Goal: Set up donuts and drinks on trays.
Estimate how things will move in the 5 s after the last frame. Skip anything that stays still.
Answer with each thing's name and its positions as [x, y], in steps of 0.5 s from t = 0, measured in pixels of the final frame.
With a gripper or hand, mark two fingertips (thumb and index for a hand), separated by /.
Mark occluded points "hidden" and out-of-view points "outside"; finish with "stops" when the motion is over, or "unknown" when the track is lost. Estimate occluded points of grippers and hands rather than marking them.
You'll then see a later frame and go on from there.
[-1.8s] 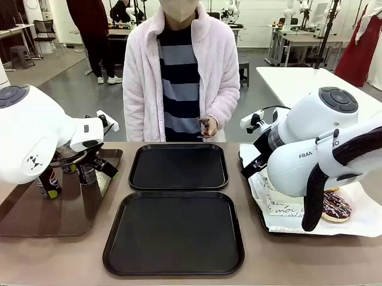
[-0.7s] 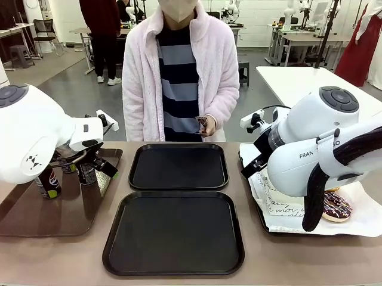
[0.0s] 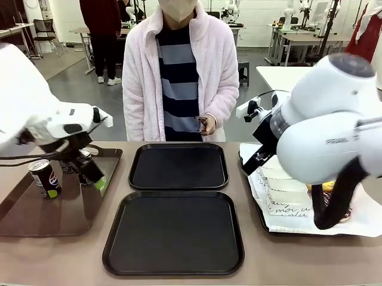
red glazed donut: hidden [303, 163] [303, 163] [303, 163] [303, 163] [303, 163] [303, 163] [303, 163] [303, 160] [305, 131] [287, 114]
metal tongs: [201, 125] [202, 125] [202, 124] [204, 126] [205, 126] [213, 125] [270, 120] [299, 137] [317, 144] [304, 128] [281, 119]
hand on the left: outside outside outside outside outside outside outside outside outside [199, 135]/[196, 141] [251, 155]/[247, 161]
hand on the right: [201, 123]/[204, 132] [201, 122]/[204, 132] [201, 122]/[205, 132] [202, 123]/[207, 133] [205, 124]/[209, 135] [215, 124]/[218, 136] [273, 116]/[282, 129] [299, 129]/[310, 138] [315, 135]/[327, 141] [298, 124]/[306, 129] [273, 118]/[280, 125]
robot's left gripper: [99, 186]/[81, 172] [67, 184]/[49, 167] [67, 177]/[47, 170] [17, 134]/[15, 154] outside outside outside outside outside outside outside
robot's right gripper: [265, 157]/[246, 173] [290, 160]/[272, 183] [300, 163]/[284, 168] [352, 164]/[360, 142] outside outside outside stops

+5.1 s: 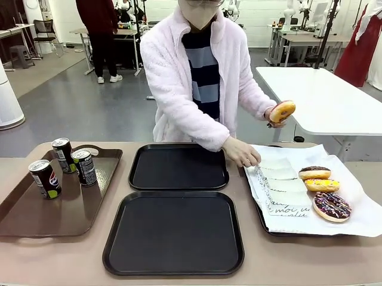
black Pepsi can: [45, 179] [45, 179] [45, 179] [45, 179] [45, 179] [45, 179] [45, 179] [45, 180] [43, 180] [30, 166] [17, 153]
red glazed donut: [282, 111] [248, 108] [197, 118] [173, 130] [184, 165] [205, 224] [211, 238] stops
white paper box with script: [276, 168] [212, 146] [181, 140] [173, 141] [185, 175] [207, 233] [212, 245] stops
metal tongs: [276, 119] [256, 115] [222, 119] [206, 119] [212, 116] [222, 116] [219, 115] [207, 118] [199, 118] [200, 118] [216, 118]
hand on the left: [260, 160]/[257, 165] [199, 134]/[198, 145] [169, 127]/[169, 139] [160, 129]/[160, 141] [169, 161]/[169, 173] [189, 216]/[187, 233] [168, 172]/[167, 182] [144, 136]/[146, 141] [135, 129]/[138, 135] [135, 129]/[139, 135] [150, 128]/[152, 133]
hand on the right: [268, 117]/[275, 125] [255, 116]/[258, 125] [229, 117]/[227, 125] [217, 118]/[214, 126] [216, 120]/[215, 129] [219, 122]/[220, 130] [217, 121]/[217, 131] [207, 123]/[207, 133] [199, 124]/[200, 134] [201, 124]/[203, 135] [215, 123]/[216, 134]
robot's left gripper: outside [14, 159]/outside [34, 168]/[2, 165] [34, 168]/[2, 164] [47, 165]/[17, 162] [53, 164]/[23, 163] [53, 176]/[23, 175] [46, 175]/[41, 175] [47, 176]/[39, 177] [46, 162]/[26, 163] [24, 144]/[1, 143]

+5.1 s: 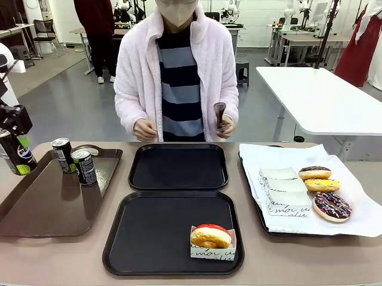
black Pepsi can: [16, 153] [22, 159] [66, 185] [104, 201] [131, 206] [138, 216] stops
chocolate glazed donut: [315, 173] [315, 173] [315, 173] [315, 173] [315, 173] [315, 173] [313, 170] [264, 125] [190, 120] [177, 128] [179, 136]
white paper box with script: [279, 179] [279, 179] [276, 178] [211, 145] [175, 133] [178, 129] [179, 130] [176, 138] [175, 140] [175, 139] [178, 145]
metal tongs: [220, 117] [240, 117] [246, 117] [265, 123] [316, 139] [335, 147] [332, 145] [278, 120] [216, 116] [205, 121] [212, 124]
hand on the left: [154, 128]/[156, 133] [252, 161]/[250, 169] [261, 169]/[263, 181] [202, 135]/[199, 144] [164, 121]/[162, 128] [167, 119]/[167, 130] [168, 119]/[168, 130] [167, 125]/[164, 135] [167, 125]/[164, 137] [166, 124]/[162, 136] [169, 131]/[165, 142]
hand on the right: [220, 123]/[220, 133] [233, 119]/[236, 127] [237, 118]/[241, 126] [260, 122]/[267, 130] [307, 131]/[325, 140] [334, 135]/[347, 145] [332, 134]/[343, 141] [280, 113]/[289, 118] [227, 108]/[225, 117] [212, 114]/[211, 121] [216, 120]/[217, 128]
robot's left gripper: [24, 144]/[1, 144] [31, 153]/[9, 151] [77, 182]/[60, 176] [112, 200]/[98, 190] [138, 205]/[125, 194] [146, 217]/[134, 205] [150, 218]/[134, 202] [150, 214]/[131, 194] [135, 187]/[110, 169] [106, 175]/[76, 163] [100, 174]/[70, 162]

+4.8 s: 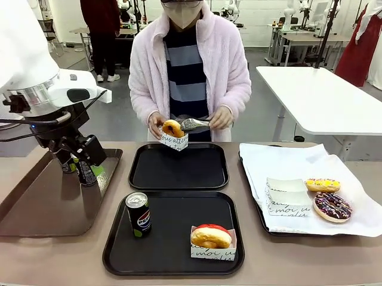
chocolate glazed donut: [173, 130] [187, 144] [208, 167] stops
yellow glazed donut: [322, 185] [322, 185] [322, 185] [322, 185] [322, 185] [322, 185] [322, 185] [322, 185] [320, 177] [316, 164] [288, 131]
white paper box with script: [174, 139] [186, 153] [208, 175] stops
metal tongs: [202, 123] [229, 126] [229, 123] [224, 126] [220, 128] [220, 128] [265, 136] [316, 154] [326, 158] [318, 151] [283, 129]
hand on the left: [165, 123]/[161, 135] [174, 141]/[172, 152] [193, 166]/[195, 178] [174, 151]/[175, 159] [154, 135]/[155, 141] [148, 129]/[149, 134] [156, 129]/[156, 135] [159, 128]/[161, 134] [160, 127]/[162, 133] [163, 126]/[164, 132] [226, 145]/[222, 148]
hand on the right: [210, 117]/[210, 125] [225, 125]/[227, 133] [225, 123]/[227, 133] [218, 125]/[221, 134] [210, 126]/[215, 135] [212, 126]/[217, 135] [255, 129]/[264, 138] [304, 142]/[318, 149] [315, 147]/[330, 152] [310, 142]/[322, 146] [276, 125]/[284, 129]
robot's left gripper: [97, 173]/[68, 162] [101, 172]/[71, 161] [87, 133]/[57, 132] [89, 141]/[59, 140] [88, 141]/[58, 141] [89, 144]/[58, 145] [93, 151]/[64, 153] [97, 158]/[68, 160] [96, 162]/[68, 165] [88, 168]/[79, 169] [85, 168]/[84, 168]

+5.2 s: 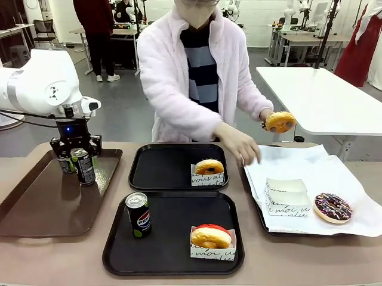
black Pepsi can: [84, 166] [79, 137] [87, 140] [94, 143] [114, 149] [109, 156] [68, 159] [42, 159] [43, 161] [43, 161] [73, 155]
yellow glazed donut: [280, 122] [272, 119] [235, 118] [199, 117] [177, 122] [189, 149] [207, 189] [209, 205] stops
white paper box with script: [286, 191] [281, 187] [240, 166] [200, 145] [178, 133] [191, 157] [208, 197] [209, 210] stops
metal tongs: [272, 124] [264, 123] [241, 119] [218, 115] [205, 116] [216, 112] [237, 115] [237, 116] [224, 115] [216, 114] [218, 116]
hand on the left: [259, 160]/[252, 162] [272, 172]/[265, 180] [230, 152]/[225, 162] [188, 132]/[186, 145] [164, 122]/[165, 133] [176, 142]/[177, 156] [191, 177]/[191, 191] [189, 177]/[184, 188] [155, 122]/[153, 126] [149, 120]/[149, 125] [149, 120]/[149, 125]
hand on the right: [264, 120]/[272, 126] [255, 119]/[262, 125] [240, 115]/[243, 122] [224, 111]/[224, 119] [214, 110]/[213, 119] [224, 114]/[225, 122] [231, 116]/[235, 123] [230, 116]/[235, 123] [219, 118]/[224, 126] [211, 116]/[215, 124] [213, 117]/[218, 125]
robot's left gripper: [92, 164]/[75, 165] [88, 135]/[69, 136] [84, 134]/[64, 135] [90, 137]/[70, 138] [122, 148]/[104, 147] [137, 155]/[120, 153] [74, 162]/[58, 157] [52, 161]/[35, 156] [53, 163]/[36, 158] [54, 163]/[37, 158] [83, 157]/[67, 152]

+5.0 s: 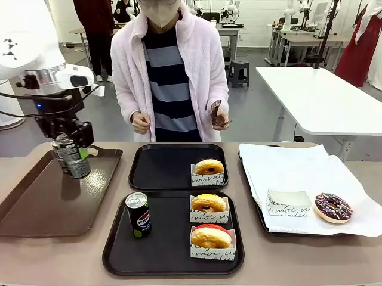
black Pepsi can: [73, 155] [78, 155] [92, 155] [115, 150] [104, 155] [67, 162] [73, 160] [79, 159] [110, 144] [122, 139] [91, 139]
chocolate donut with sprinkles: [332, 208] [332, 208] [332, 208] [332, 208] [332, 208] [332, 208] [271, 156] [209, 105] [175, 111] [196, 136] [205, 147]
white paper box with script: [289, 204] [289, 204] [289, 203] [272, 187] [199, 128] [178, 118] [179, 120] [179, 122] [177, 120] [198, 144] [205, 155]
metal tongs: [218, 116] [233, 116] [246, 118] [260, 123] [286, 144] [318, 170] [272, 137] [227, 104] [205, 106] [239, 95] [242, 98]
hand on the left: [149, 120]/[149, 125] [181, 115]/[178, 122] [261, 169]/[255, 176] [261, 184]/[259, 194] [187, 127]/[189, 135] [167, 114]/[169, 123] [166, 113]/[169, 123] [165, 113]/[169, 123] [163, 111]/[166, 121] [184, 136]/[189, 144] [186, 141]/[186, 150]
hand on the right: [213, 117]/[218, 125] [225, 116]/[230, 124] [235, 117]/[240, 124] [245, 120]/[252, 126] [268, 132]/[278, 139] [298, 154]/[311, 160] [271, 130]/[277, 137] [244, 106]/[243, 114] [217, 104]/[215, 112] [233, 105]/[235, 115] [231, 107]/[233, 115]
robot's left gripper: [83, 157]/[67, 152] [88, 157]/[72, 152] [102, 156]/[86, 152] [129, 150]/[114, 146] [108, 156]/[94, 151] [76, 165]/[65, 156] [82, 163]/[70, 155] [88, 161]/[75, 153] [119, 146]/[105, 140] [131, 141]/[117, 136] [101, 141]/[87, 135]

